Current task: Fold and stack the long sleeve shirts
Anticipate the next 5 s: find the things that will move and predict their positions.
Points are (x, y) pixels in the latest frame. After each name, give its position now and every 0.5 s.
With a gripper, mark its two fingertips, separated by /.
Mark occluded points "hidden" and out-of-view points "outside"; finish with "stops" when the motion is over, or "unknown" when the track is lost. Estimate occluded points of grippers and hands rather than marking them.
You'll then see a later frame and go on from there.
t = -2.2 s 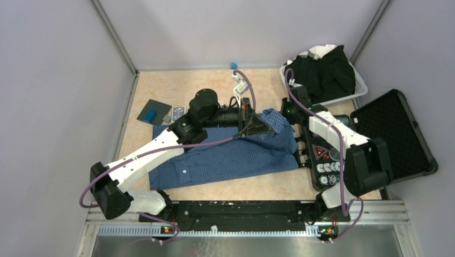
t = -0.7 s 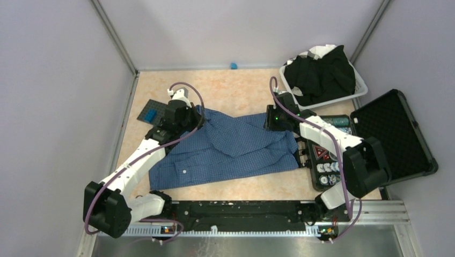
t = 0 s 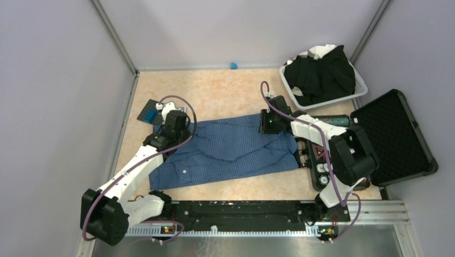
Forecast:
blue checked long sleeve shirt: (225, 151) (225, 151) (221, 145) (217, 138) (217, 133) (228, 137) (235, 138) (236, 135) (242, 121) (245, 120) (247, 123)
robot's left gripper: (186, 134)/(189, 132) (179, 136)/(191, 131) (206, 136)/(214, 134) (208, 135)/(216, 134) (217, 150)/(222, 150) (252, 153)/(256, 153) (225, 135)/(234, 133) (205, 152)/(212, 151) (207, 156)/(218, 155) (200, 154)/(212, 153) (214, 167)/(215, 167)
robot's right gripper: (259, 131)/(264, 131) (257, 133)/(262, 133) (258, 143)/(264, 143) (246, 110)/(251, 111) (250, 105)/(257, 105) (265, 101)/(267, 101) (260, 98)/(263, 98) (250, 120)/(251, 120) (252, 102)/(255, 101) (265, 128)/(273, 128) (273, 153)/(281, 154)

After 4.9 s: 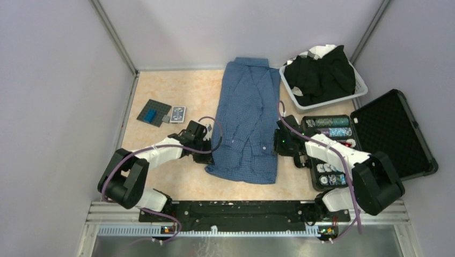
blue checked long sleeve shirt: (247, 121) (247, 132) (247, 132) (247, 133) (246, 136) (242, 139) (242, 132) (241, 127) (237, 142) (235, 133) (235, 133)
robot's left gripper: (213, 163)/(214, 163) (209, 171)/(219, 170) (209, 155)/(223, 154) (218, 155)/(227, 154) (223, 163)/(223, 163) (221, 164)/(221, 164) (222, 153)/(222, 153) (222, 152)/(222, 152) (214, 166)/(214, 166) (211, 151)/(212, 150) (197, 143)/(209, 140)
robot's right gripper: (273, 153)/(281, 154) (273, 159)/(284, 160) (276, 156)/(286, 158) (275, 158)/(281, 160) (274, 165)/(275, 165) (270, 156)/(270, 156) (271, 148)/(271, 148) (269, 142)/(269, 142) (271, 155)/(272, 155) (262, 142)/(266, 143) (267, 139)/(277, 140)

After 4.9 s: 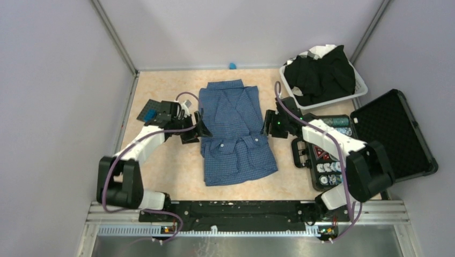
blue checked long sleeve shirt: (235, 133) (235, 133) (235, 133) (233, 120) (232, 119) (232, 119) (238, 131) (242, 140) stops
robot's left gripper: (200, 140)/(212, 135) (202, 167)/(214, 165) (206, 179)/(213, 176) (218, 141)/(218, 141) (198, 120)/(211, 112) (210, 138)/(213, 136) (219, 154)/(220, 154) (211, 155)/(221, 152) (210, 128)/(223, 127) (214, 133)/(222, 133) (218, 134)/(218, 134)
robot's right gripper: (262, 133)/(272, 135) (270, 159)/(280, 160) (272, 164)/(276, 164) (258, 132)/(259, 132) (248, 101)/(260, 104) (246, 125)/(250, 125) (253, 145)/(256, 145) (258, 153)/(267, 152) (254, 126)/(266, 123) (258, 126)/(261, 125) (255, 125)/(265, 122)

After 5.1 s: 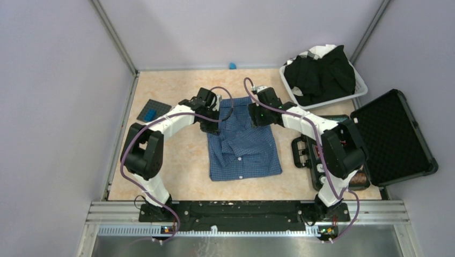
robot's left gripper: (218, 134)/(218, 134) (217, 133)/(217, 133) (214, 129)/(214, 129) (209, 126)/(211, 125) (210, 124)/(212, 123) (229, 139)/(230, 139) (225, 126)/(226, 125) (217, 121)/(222, 119) (218, 135)/(221, 134) stops
robot's right gripper: (253, 124)/(264, 120) (257, 126)/(261, 125) (263, 120)/(263, 120) (265, 117)/(269, 116) (253, 118)/(258, 118) (244, 143)/(246, 143) (241, 140)/(246, 140) (236, 135)/(244, 135) (239, 136)/(246, 138) (234, 138)/(239, 139) (228, 121)/(228, 121)

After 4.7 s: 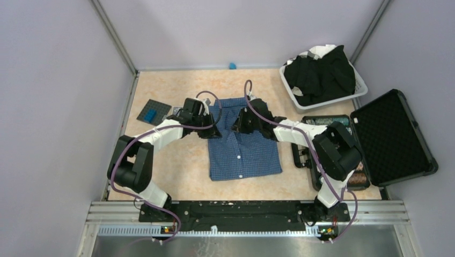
robot's left gripper: (220, 136)/(221, 136) (218, 135)/(219, 134) (212, 122)/(219, 120) (209, 125)/(217, 125) (215, 122)/(215, 122) (210, 120)/(212, 120) (204, 123)/(214, 122) (213, 129)/(217, 128) (213, 132)/(214, 131) (207, 144)/(217, 142) (203, 169)/(213, 166)
robot's right gripper: (231, 129)/(231, 129) (232, 128)/(232, 128) (238, 131)/(244, 131) (253, 119)/(260, 119) (265, 114)/(276, 115) (267, 121)/(267, 121) (268, 116)/(270, 117) (263, 118)/(268, 118) (260, 134)/(268, 134) (272, 140)/(282, 141) (276, 166)/(284, 167)

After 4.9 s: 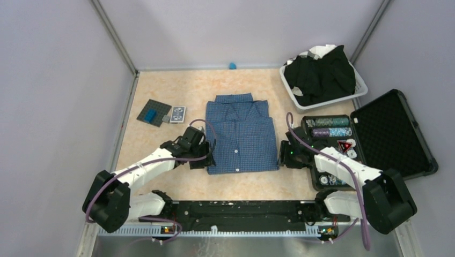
blue checked long sleeve shirt: (241, 135) (241, 135) (241, 135) (241, 135) (238, 143) (236, 151) (233, 140) (232, 131) (236, 147) (232, 133) (231, 127)
robot's left gripper: (204, 166)/(215, 164) (202, 172)/(211, 169) (204, 173)/(211, 171) (211, 172)/(215, 171) (214, 180)/(214, 180) (208, 191)/(208, 191) (211, 151)/(211, 151) (209, 123)/(209, 123) (208, 134)/(208, 134) (195, 107)/(205, 102) (210, 105)/(211, 105)
robot's right gripper: (278, 164)/(287, 166) (274, 164)/(282, 166) (275, 167)/(282, 169) (275, 167)/(278, 167) (274, 172)/(275, 172) (275, 176)/(275, 176) (267, 134)/(267, 134) (255, 117)/(255, 117) (269, 130)/(270, 130) (261, 110)/(270, 113) (237, 109)/(246, 109)

